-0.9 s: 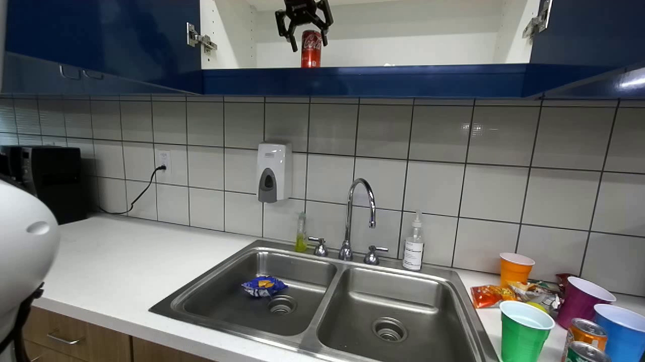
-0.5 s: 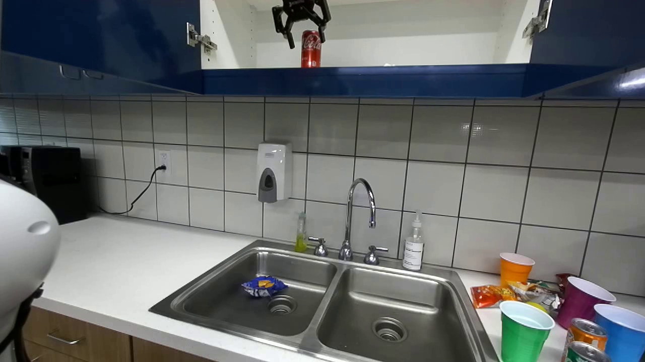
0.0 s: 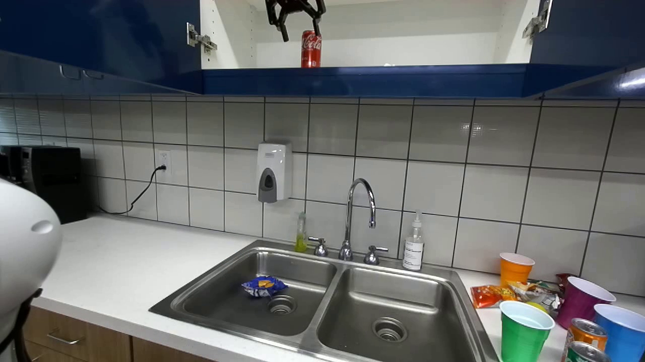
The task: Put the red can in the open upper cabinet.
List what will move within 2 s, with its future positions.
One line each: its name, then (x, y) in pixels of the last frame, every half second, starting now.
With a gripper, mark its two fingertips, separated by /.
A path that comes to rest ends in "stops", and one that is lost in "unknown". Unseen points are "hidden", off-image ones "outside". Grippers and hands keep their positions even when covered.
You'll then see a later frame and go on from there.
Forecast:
gripper: (317, 35)/(288, 41) (303, 34)/(272, 39) (283, 42)/(251, 45) (262, 55)/(228, 57) (246, 79)/(211, 78)

